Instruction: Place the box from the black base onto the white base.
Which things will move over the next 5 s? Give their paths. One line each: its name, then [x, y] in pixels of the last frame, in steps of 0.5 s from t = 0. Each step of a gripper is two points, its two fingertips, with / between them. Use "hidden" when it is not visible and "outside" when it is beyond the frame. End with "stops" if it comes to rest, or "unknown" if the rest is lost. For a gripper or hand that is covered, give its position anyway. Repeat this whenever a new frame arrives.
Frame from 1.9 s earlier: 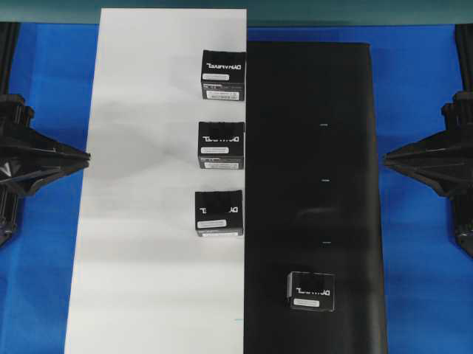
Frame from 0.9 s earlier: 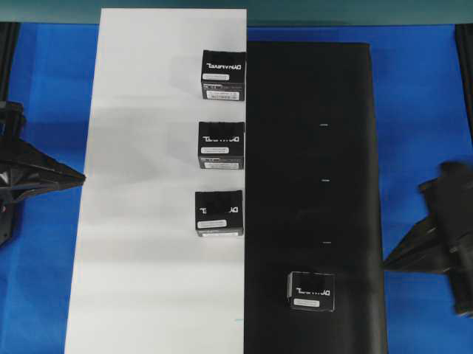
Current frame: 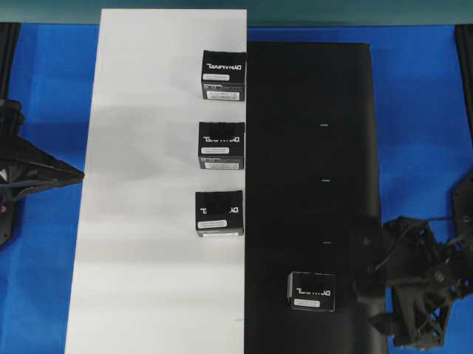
small black Dynamixel box: [311, 291] [311, 291] [310, 292] [308, 293] [305, 294] [303, 288] [302, 285] [302, 284] [302, 282] hidden [225, 294]
robot's right gripper: [370, 328]/[364, 269] [350, 334]/[347, 277] [333, 320]/[332, 266] [321, 326]/[320, 270] [311, 334]/[311, 278] [311, 311]/[316, 259] [299, 315]/[302, 262] [299, 309]/[301, 270] [302, 308]/[304, 272] [252, 325]/[255, 284] [214, 325]/[219, 286]

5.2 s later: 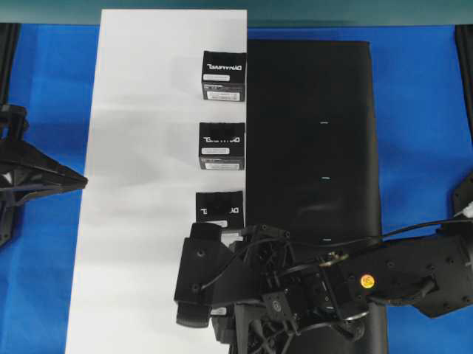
small black Dynamixel box: [225, 294] [222, 293] [217, 296] stops
robot's left gripper: [86, 178]/[86, 178] [86, 177]/[86, 178] [86, 178]/[86, 178] [85, 177]/[85, 177] [81, 176]/[81, 176] [80, 179]/[80, 179] [85, 181]/[85, 182] [82, 181]/[82, 181] [79, 183]/[79, 183] stops
robot's right gripper: [213, 324]/[218, 286] [214, 321]/[219, 279] [209, 335]/[214, 270] [230, 328]/[235, 261] [289, 304]/[290, 235] [333, 236]/[334, 171] [390, 210]/[389, 148] [400, 215]/[393, 150] [406, 215]/[397, 146] [404, 201]/[394, 141] [395, 195]/[389, 140]

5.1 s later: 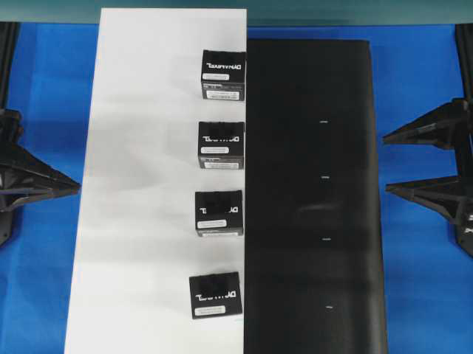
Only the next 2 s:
robot's left gripper: [78, 184]/[78, 184] [72, 182]/[72, 183] [61, 179]/[61, 179] [61, 176]/[61, 176] [60, 175]/[60, 175]
robot's right gripper: [393, 195]/[389, 140] [398, 193]/[399, 140] [404, 195]/[404, 143] [406, 201]/[400, 144] [409, 201]/[403, 141]

